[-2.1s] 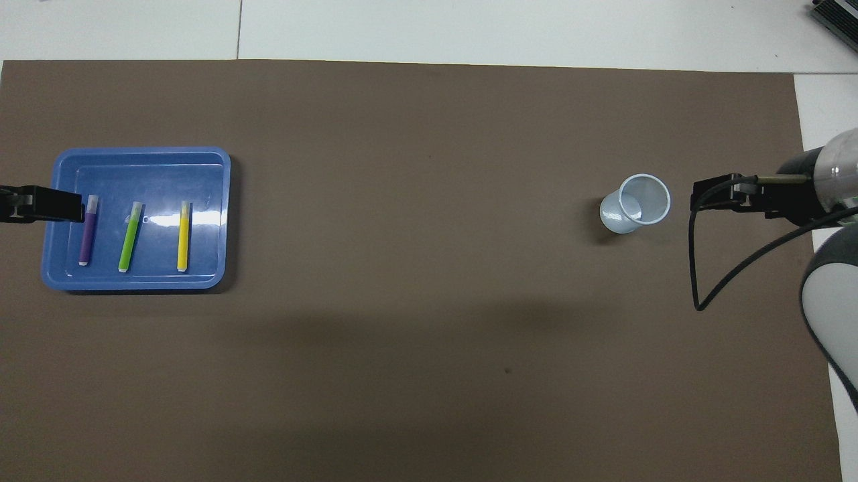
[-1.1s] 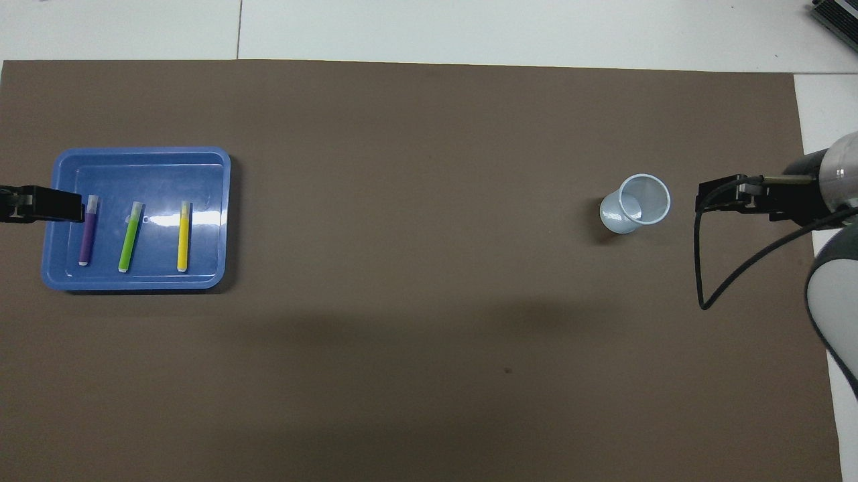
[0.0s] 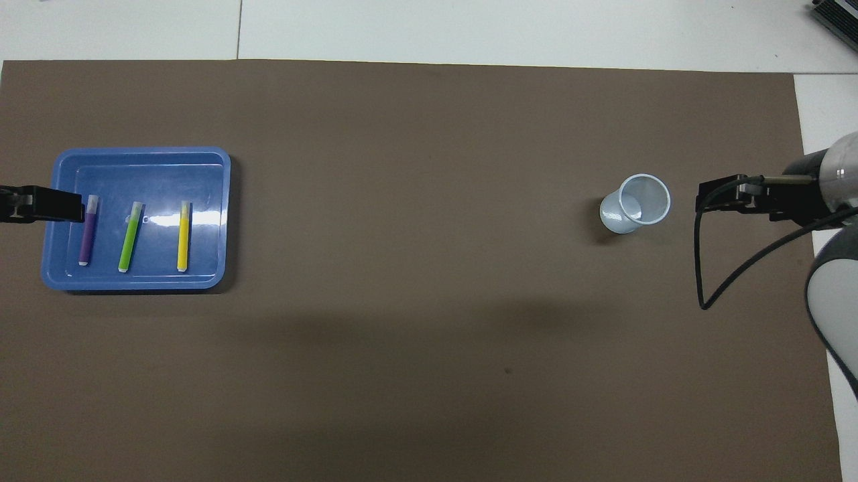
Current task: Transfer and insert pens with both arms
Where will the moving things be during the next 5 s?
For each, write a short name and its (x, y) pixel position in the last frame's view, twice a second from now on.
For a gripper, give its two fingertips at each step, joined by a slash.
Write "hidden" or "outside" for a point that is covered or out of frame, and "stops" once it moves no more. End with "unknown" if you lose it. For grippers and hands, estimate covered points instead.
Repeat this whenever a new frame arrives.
robot's right gripper: (770, 212)/(701, 204) (770, 212)/(701, 204) (770, 212)/(701, 204) (770, 212)/(701, 204) (770, 212)/(701, 204) (770, 212)/(701, 204) (770, 212)/(701, 204) (801, 222)/(726, 214) (812, 232)/(735, 225) (779, 226)/(709, 217) (749, 225)/(679, 220)

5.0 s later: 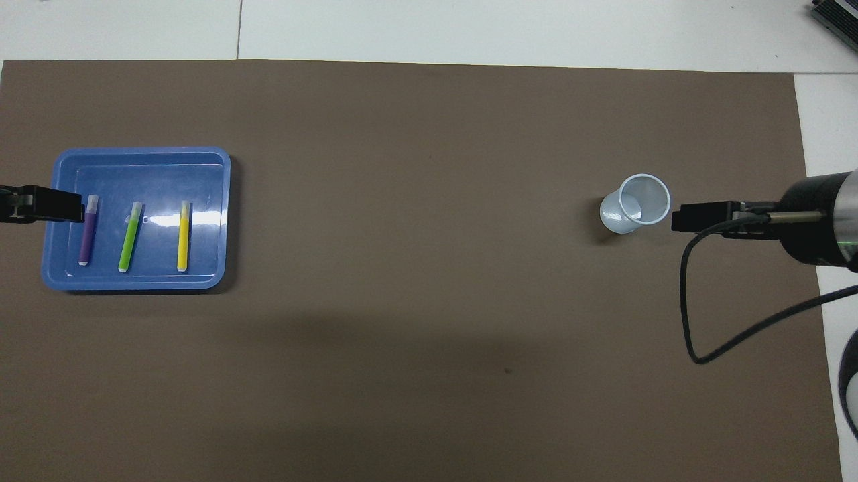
robot's left gripper: (73, 211)/outside (65, 213)/outside (47, 218)/outside (49, 219)/outside (47, 211)/outside (61, 225)/outside (153, 240)/(106, 248) (192, 238)/(154, 244) (192, 229)/(163, 234) (186, 232)/(175, 234) (171, 227)/(162, 230)
robot's right gripper: (749, 225)/(678, 221) (747, 225)/(676, 222) (679, 252)/(621, 231) (636, 250)/(581, 229) (607, 245)/(553, 226) (581, 235)/(530, 215) (534, 225)/(484, 204) (502, 209)/(452, 189) (493, 176)/(444, 154) stops

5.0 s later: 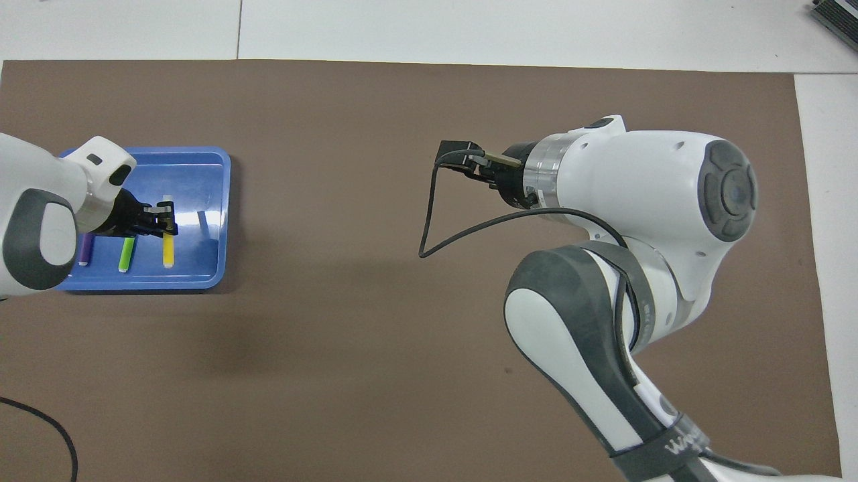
yellow pen: (169, 233) (229, 233) (332, 208) (360, 198) (377, 199) (378, 194) (378, 194) (387, 194) (444, 192) (547, 194) (641, 184)
robot's left gripper: (172, 228)/(163, 230) (223, 228)/(217, 234) (325, 201)/(323, 211) (360, 188)/(360, 198) (376, 190)/(375, 201) (378, 186)/(378, 197) (378, 187)/(378, 197) (379, 187)/(379, 197) (380, 168)/(379, 219) (340, 182)/(327, 236) (305, 203)/(282, 253)
robot's right gripper: (490, 179)/(440, 158) (485, 181)/(437, 159) (424, 198)/(381, 171) (415, 208)/(375, 189) (416, 201)/(382, 186) (414, 196)/(387, 184) (403, 191)/(393, 187) (403, 190)/(394, 187) (452, 184)/(442, 182) (564, 184)/(554, 186) (674, 168)/(665, 173)

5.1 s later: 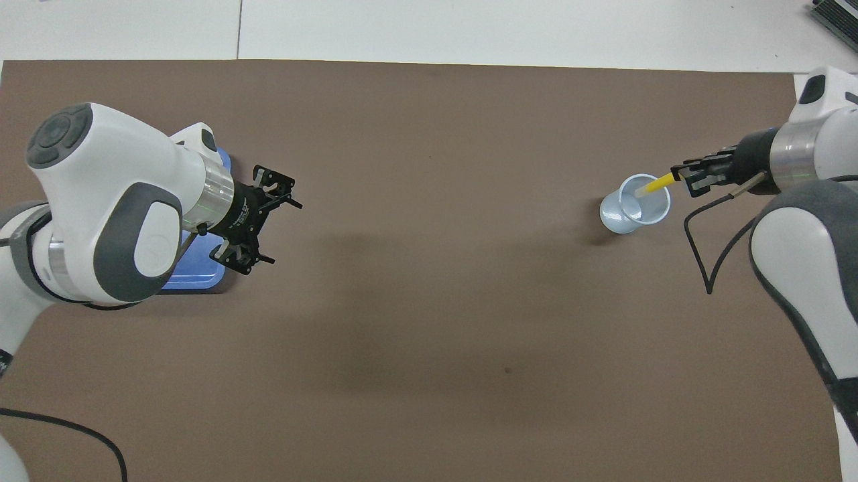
yellow pen: (661, 182) (658, 188) (655, 195) (645, 202) (647, 201) hidden hidden hidden hidden hidden hidden
robot's left gripper: (294, 205)/(270, 255) (285, 246)/(250, 293) (229, 283)/(180, 324) (201, 260)/(155, 304) (176, 237)/(135, 283) (163, 227)/(124, 267) (161, 232)/(118, 249) (142, 206)/(104, 205) (128, 210)/(99, 206) (135, 220)/(124, 219) (146, 228)/(137, 229)
robot's right gripper: (685, 167)/(676, 172) (687, 175)/(678, 180) (677, 179)/(662, 187) (699, 170)/(653, 195) (675, 174)/(625, 195) (620, 194)/(567, 201) (580, 212)/(527, 206) (549, 221)/(499, 200) stops

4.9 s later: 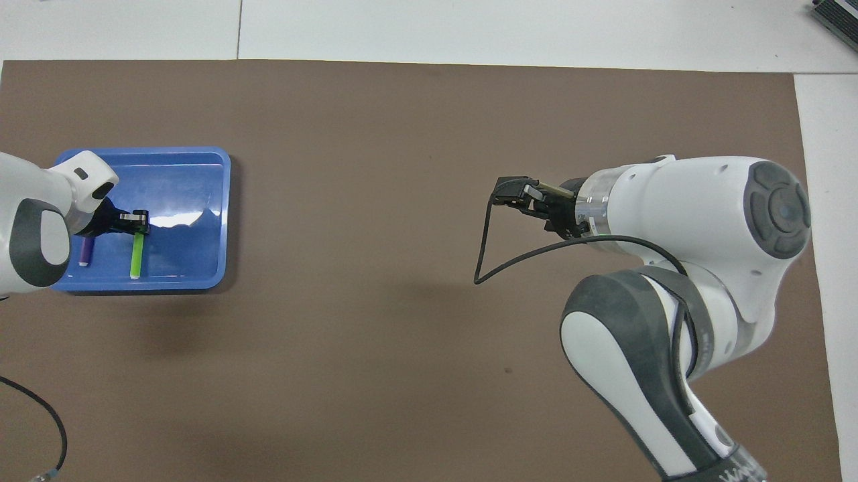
green pen: (138, 245) (174, 243) (248, 221) (326, 187) (368, 167) (385, 163) (402, 167) (413, 171) (417, 171) (436, 175) (482, 180)
robot's left gripper: (144, 227)/(132, 227) (146, 231)/(137, 233) (264, 210)/(258, 217) (329, 169)/(327, 179) (364, 156)/(365, 166) (382, 153)/(383, 163) (405, 161)/(406, 171) (414, 164)/(415, 174) (411, 163)/(411, 173) (407, 164)/(409, 186) (361, 177)/(353, 229)
robot's right gripper: (545, 222)/(497, 198) (547, 220)/(499, 196) (545, 217)/(500, 187) (487, 229)/(444, 191) (443, 218)/(406, 183) (443, 195)/(409, 168) (437, 177)/(406, 156) (444, 168)/(417, 152) (435, 163)/(426, 158) (434, 169)/(426, 164) (490, 173)/(480, 171)

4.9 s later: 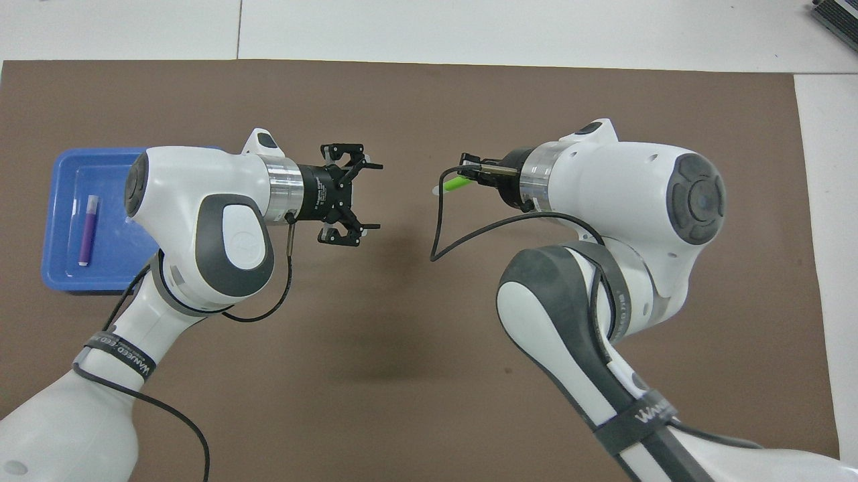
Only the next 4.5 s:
green pen: (461, 181) (550, 178) (638, 176) (653, 187) (650, 205) (646, 207) (647, 205) hidden hidden hidden
purple pen: (88, 230) (88, 230) (88, 230) (88, 230) (88, 230) (96, 230) (103, 233) (123, 234) (201, 228) (278, 202)
robot's left gripper: (377, 166)/(375, 220) (271, 201)/(236, 235) (156, 199)/(104, 202) (112, 205)/(68, 202) (100, 224)/(62, 220) (112, 231)/(86, 228) (104, 230)/(95, 229) (123, 233)/(115, 234) (201, 223)/(194, 229) (289, 194)/(287, 203)
robot's right gripper: (472, 172)/(463, 169) (570, 164)/(560, 165) (649, 162)/(640, 164) (666, 176)/(657, 178) (665, 189)/(656, 192) (680, 191)/(650, 198) (684, 185)/(635, 198) (611, 199)/(558, 201) (550, 209)/(500, 192) (502, 211)/(460, 178)

